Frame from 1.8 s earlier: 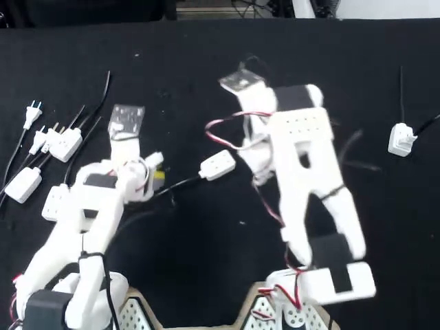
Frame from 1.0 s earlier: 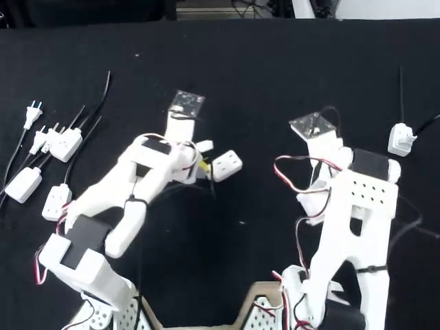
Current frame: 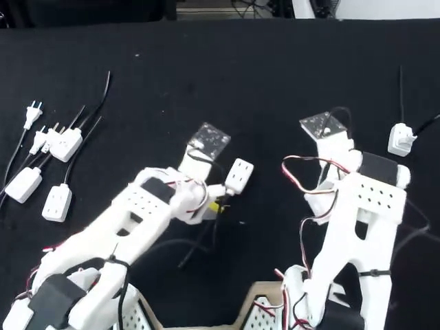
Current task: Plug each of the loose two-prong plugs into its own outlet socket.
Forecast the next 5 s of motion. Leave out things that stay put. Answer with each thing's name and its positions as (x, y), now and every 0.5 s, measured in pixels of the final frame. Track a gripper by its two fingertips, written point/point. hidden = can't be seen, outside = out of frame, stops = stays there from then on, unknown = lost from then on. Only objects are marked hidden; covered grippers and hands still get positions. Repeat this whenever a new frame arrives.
white outlet socket with black cord: (239, 177) (239, 177) (230, 177) (217, 190) (204, 204) (209, 202) (214, 201) (217, 201) stops
left gripper: (205, 206)/(216, 212) (210, 207)/(221, 214) (200, 205)/(208, 208) (187, 211)/(195, 214) (173, 217)/(183, 221) (179, 212)/(188, 215) (184, 207)/(194, 209) (172, 207)/(184, 208) (149, 220)/(161, 222) (138, 229)/(150, 231) (138, 230)/(151, 232)
right gripper: (317, 220)/(329, 219) (324, 223)/(336, 223) (324, 223)/(336, 223) (314, 222)/(326, 221) (304, 221)/(316, 219) (309, 223)/(322, 221) (315, 224)/(327, 223) (307, 223)/(320, 222) (278, 222)/(290, 217) (254, 215)/(266, 209) (242, 205)/(254, 198)

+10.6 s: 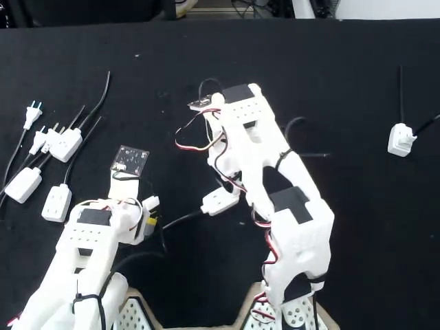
white outlet socket with black cord: (221, 200) (219, 201) (210, 206) (208, 202) (217, 197) (221, 198) (222, 205) (222, 205) (216, 207) (210, 209) (210, 209)
white two-prong plug with black cord: (235, 188) (234, 189) (224, 192) (224, 188) (233, 184) (236, 186) (236, 192) (236, 193) (228, 198) (221, 201) (219, 200)
right gripper: (229, 192)/(243, 184) (228, 193)/(242, 186) (218, 197)/(231, 188) (217, 193)/(230, 184) (226, 189)/(240, 181) (230, 190)/(244, 182) (230, 197)/(243, 189) (230, 197)/(243, 190) (222, 202)/(235, 194) (214, 203)/(229, 195) (209, 192)/(229, 186)

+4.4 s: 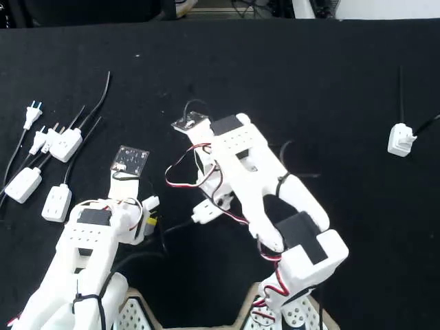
white outlet socket with black cord: (210, 209) (210, 209) (210, 209) (210, 209) (209, 210) (210, 210) (225, 183) (277, 153) (333, 139) (361, 135) (368, 132)
white two-prong plug with black cord: (221, 201) (219, 199) (217, 200) (216, 206) (216, 213) (220, 213) (237, 187) (285, 159) (336, 145) (362, 139) (369, 136)
right gripper: (216, 206)/(229, 197) (209, 191)/(230, 187) (208, 195)/(226, 181) (214, 215)/(225, 192) (215, 224)/(222, 201) (220, 224)/(224, 203) (236, 197)/(243, 178) (281, 169)/(296, 154) (329, 153)/(347, 145) (353, 145)/(372, 142) (359, 141)/(379, 141)

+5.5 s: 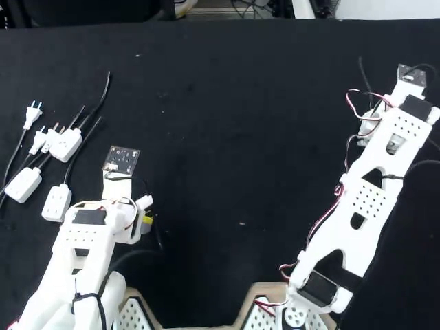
left gripper: (133, 230)/(146, 232) (133, 230)/(146, 232) (133, 230)/(146, 232) (133, 230)/(146, 232) (133, 230)/(146, 232) (133, 230)/(146, 232) (133, 230)/(146, 232) (133, 230)/(146, 232) (96, 200)/(111, 201) (71, 208)/(86, 210) (47, 215)/(62, 219)
right gripper: (360, 137)/(381, 138) (359, 129)/(382, 132) (357, 120)/(384, 126) (364, 107)/(393, 113) (369, 92)/(402, 97) (321, 105)/(355, 107) (252, 155)/(280, 151) (226, 188)/(253, 180) (223, 194)/(250, 184) stops

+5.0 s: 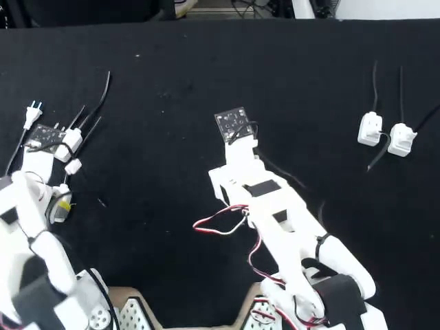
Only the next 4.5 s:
white outlet socket with black cord: (57, 203) (63, 202) (93, 198) (125, 195) (136, 200) (136, 200) (168, 207) (167, 207) stops
left gripper: (47, 215)/(62, 219) (47, 208)/(75, 215) (78, 199)/(104, 207) (107, 194)/(134, 202) (98, 186)/(132, 190) (87, 196)/(124, 204) (136, 209)/(164, 225) (118, 204)/(147, 213) (99, 199)/(131, 201) (88, 196)/(121, 193)
right gripper: (224, 195)/(251, 186) (224, 195)/(251, 186) (225, 195)/(252, 185) (231, 192)/(258, 184) (236, 188)/(264, 181) (243, 184)/(271, 179) (254, 180)/(283, 178) stops

